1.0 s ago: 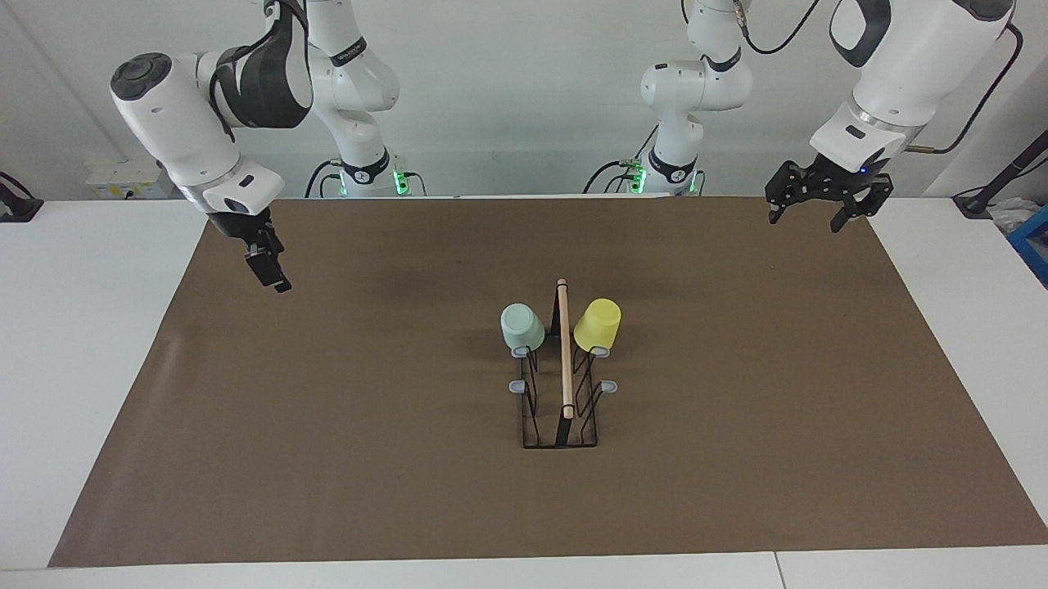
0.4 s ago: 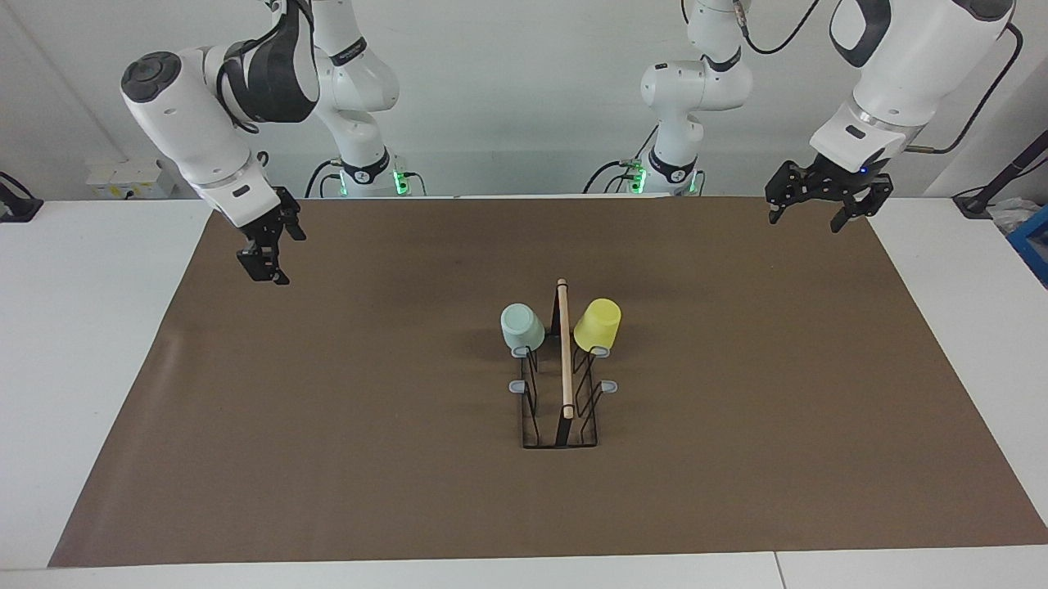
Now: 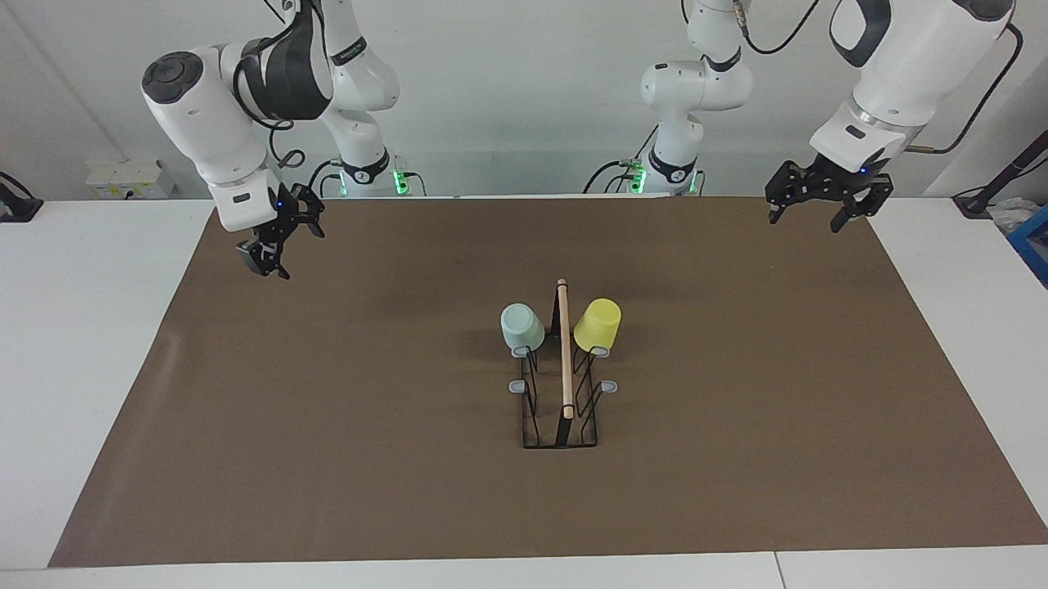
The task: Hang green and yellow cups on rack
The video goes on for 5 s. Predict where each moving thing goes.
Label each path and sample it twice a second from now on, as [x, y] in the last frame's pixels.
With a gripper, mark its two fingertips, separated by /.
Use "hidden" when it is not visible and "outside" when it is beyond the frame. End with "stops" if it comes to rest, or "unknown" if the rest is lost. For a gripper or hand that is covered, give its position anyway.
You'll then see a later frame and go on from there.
robot's right gripper: [286, 276]/[318, 238] [292, 268]/[338, 240] [289, 257]/[340, 243] [248, 235]/[305, 223] [221, 215]/[280, 211] [200, 210]/[257, 211] [198, 207]/[256, 209] [195, 205]/[253, 207] [192, 200]/[250, 201] [192, 201]/[251, 202] [199, 209]/[258, 209]

